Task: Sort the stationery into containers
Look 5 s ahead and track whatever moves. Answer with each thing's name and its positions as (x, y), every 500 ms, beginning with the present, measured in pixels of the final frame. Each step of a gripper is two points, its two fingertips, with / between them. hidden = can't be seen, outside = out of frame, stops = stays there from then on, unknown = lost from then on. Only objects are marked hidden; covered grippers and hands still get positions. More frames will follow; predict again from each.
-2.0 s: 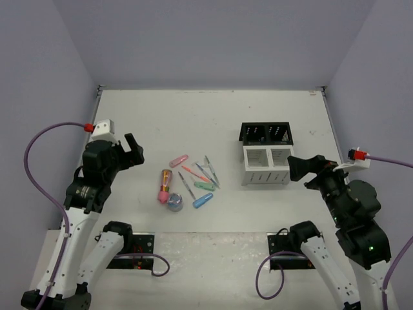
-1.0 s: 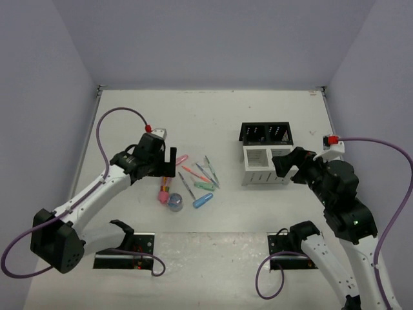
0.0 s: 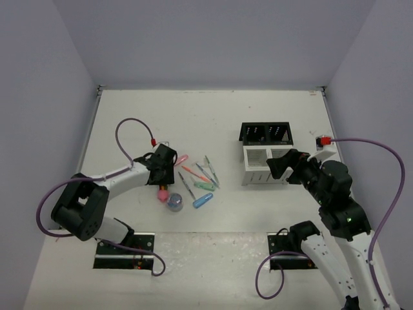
clear marker tube with pink cap: (165, 185) (159, 171) (163, 155) (187, 151) (187, 150) (185, 147) (183, 146) (188, 147) (226, 131) (261, 135) (261, 129)
robot's left gripper: (158, 182)/(169, 181) (151, 164)/(162, 162) (152, 156)/(163, 153) (184, 149)/(187, 145) (185, 147)/(185, 144) (187, 146)/(185, 144) (185, 145)/(184, 142) (186, 147)/(184, 142) (173, 138)/(186, 129) (146, 136)/(169, 130) (133, 145)/(158, 142)
robot's right gripper: (268, 159)/(289, 161) (259, 161)/(277, 161) (234, 176)/(244, 167) (201, 181)/(208, 168) (195, 160)/(202, 152) (187, 158)/(193, 151) (185, 159)/(188, 156) (187, 160)/(191, 157) (220, 142)/(227, 141) (258, 142)/(268, 144) (260, 136)/(271, 137)

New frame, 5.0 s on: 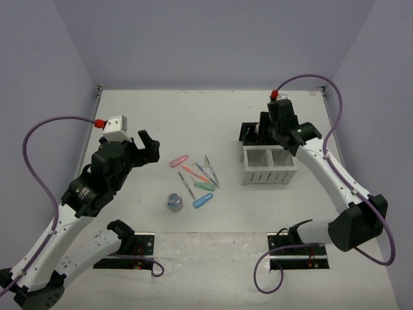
green pen: (212, 170) (212, 170) (212, 170) (212, 170) (212, 170) (212, 170) (212, 170) (214, 169) (219, 163) (232, 146) (252, 151)
robot's left gripper: (133, 146)/(158, 142) (130, 150)/(155, 147) (129, 151)/(155, 148) (125, 155)/(151, 152) (133, 158)/(158, 157) (136, 158)/(161, 158) (137, 158)/(162, 158) (137, 158)/(162, 158) (139, 157)/(164, 158) (177, 150)/(193, 151) (204, 153)/(210, 153)
robot's right gripper: (260, 136)/(270, 137) (258, 140)/(268, 140) (249, 123)/(273, 123) (215, 161)/(224, 157) (210, 169)/(216, 166) (211, 167)/(217, 165) (212, 171)/(218, 169) (214, 171)/(217, 170) (220, 165)/(221, 164) (236, 146)/(237, 145) (254, 157)/(255, 157)

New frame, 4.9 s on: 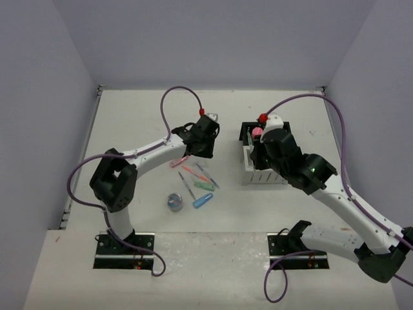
green pen: (252, 150) (256, 157) (257, 159) (257, 159) (249, 167) (225, 176) (224, 171) (225, 169) (226, 167) (227, 166) (225, 163)
clear pen cap: (205, 162) (205, 162) (205, 162) (205, 162) hidden (218, 139) (219, 139) (221, 141) stops
robot's left gripper: (204, 153)/(210, 155) (201, 155)/(207, 156) (201, 160)/(206, 160) (205, 160)/(205, 160) (214, 148)/(215, 148) (217, 136)/(218, 136) (219, 136)/(219, 136) (221, 138)/(221, 138) stops
robot's right gripper: (252, 155)/(254, 154) (255, 160)/(257, 160) (256, 160)/(258, 160) (257, 160)/(259, 160) (251, 166)/(253, 166) (226, 180)/(227, 179) (223, 174)/(223, 173) (224, 172)/(225, 172) (226, 172)/(226, 172) (227, 170)/(228, 169) (224, 165)/(225, 165)

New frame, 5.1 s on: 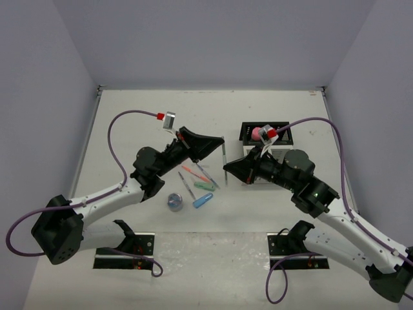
green pen: (225, 163) (222, 158) (221, 160) (219, 160) (219, 158) (219, 155) (218, 152) (215, 152) (218, 164) (221, 165) (221, 160)
robot's left gripper: (223, 140)/(223, 140) (224, 141)/(225, 142) (226, 145)/(226, 145) (221, 140)/(224, 148) (224, 126)/(228, 131) (228, 134)/(228, 135) (219, 127)/(220, 127) (215, 127)/(216, 127) (221, 138)/(221, 138) stops
robot's right gripper: (224, 166)/(225, 165) (221, 162)/(222, 161) (213, 164)/(216, 161) (207, 167)/(208, 166) (208, 169)/(208, 168) (210, 166)/(211, 165) (209, 157)/(210, 156) (204, 152)/(205, 151) (205, 162)/(205, 161) (212, 163)/(213, 158) (213, 168)/(213, 167)

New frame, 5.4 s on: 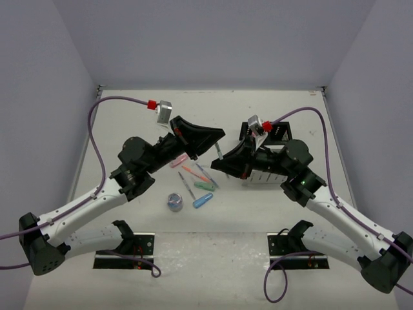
green pen: (221, 157) (219, 154) (224, 153) (228, 147) (262, 125) (279, 118) (286, 117) hidden hidden (281, 132) (281, 132)
clear pen cap: hidden hidden hidden (226, 128) (267, 108) (287, 103) (294, 103) hidden hidden (286, 124) (286, 124)
robot's left gripper: (224, 132)/(225, 133) (224, 129)/(224, 129) (224, 130)/(224, 131) (229, 122)/(245, 134) (179, 115)/(206, 118) (168, 149)/(193, 156) (168, 156)/(193, 163) (165, 156)/(190, 159) (139, 146)/(165, 141) (126, 158)/(152, 156) (138, 159)/(164, 161)
robot's right gripper: (212, 163)/(212, 162) (209, 158)/(210, 157) (211, 150)/(212, 149) (217, 145)/(218, 144) (262, 112)/(264, 112) (286, 107)/(288, 107) (282, 113)/(291, 115) (272, 94)/(296, 99) (217, 150)/(236, 143) (209, 169)/(216, 166) (207, 173)/(211, 171)

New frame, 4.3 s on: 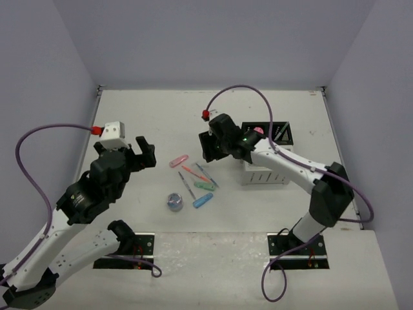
blue pen: (207, 175) (207, 175) (207, 175) (207, 175) (206, 172) (220, 161) (244, 157) (248, 161) (248, 163) stops
robot's left gripper: (126, 149)/(153, 146) (133, 158)/(159, 158) (139, 159)/(164, 161) (140, 158)/(165, 161) (140, 158)/(165, 160) (162, 156)/(186, 158) (193, 156)/(206, 160) (194, 163)/(202, 167) (191, 161)/(199, 165) (193, 161)/(200, 165) (197, 164)/(197, 164)
robot's right gripper: (205, 156)/(215, 152) (208, 170)/(213, 167) (206, 175)/(210, 174) (207, 175)/(210, 174) (207, 176)/(208, 176) (221, 157)/(222, 157) (246, 152)/(248, 152) (249, 160)/(250, 159) (247, 161)/(248, 161) stops

